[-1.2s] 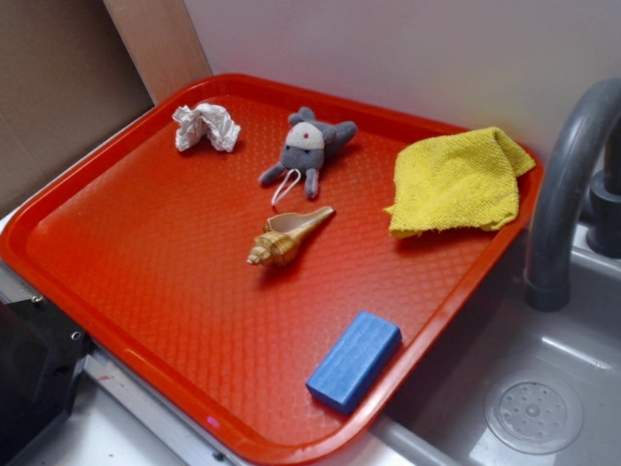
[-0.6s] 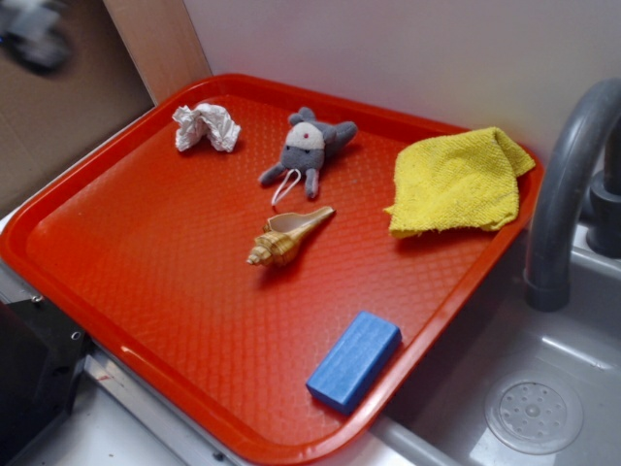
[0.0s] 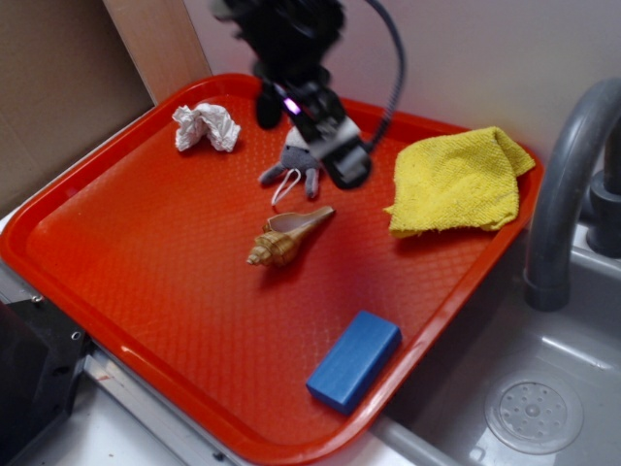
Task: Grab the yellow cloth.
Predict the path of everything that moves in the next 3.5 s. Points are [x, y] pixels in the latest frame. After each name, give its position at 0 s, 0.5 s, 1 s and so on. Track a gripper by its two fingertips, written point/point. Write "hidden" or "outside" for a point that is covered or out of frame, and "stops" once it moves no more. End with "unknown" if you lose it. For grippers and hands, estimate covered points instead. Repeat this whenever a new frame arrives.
yellow cloth: [457, 183] [457, 183] [457, 183] [458, 183] [461, 183] [465, 181] [428, 193] [352, 184]
robot's right gripper: [323, 118]/[356, 162] [339, 145]/[385, 178] [355, 148]/[401, 183] [440, 167]/[480, 217] [480, 162]/[521, 211] [490, 179]/[526, 213] [467, 190]/[488, 211] [381, 183]/[394, 197]

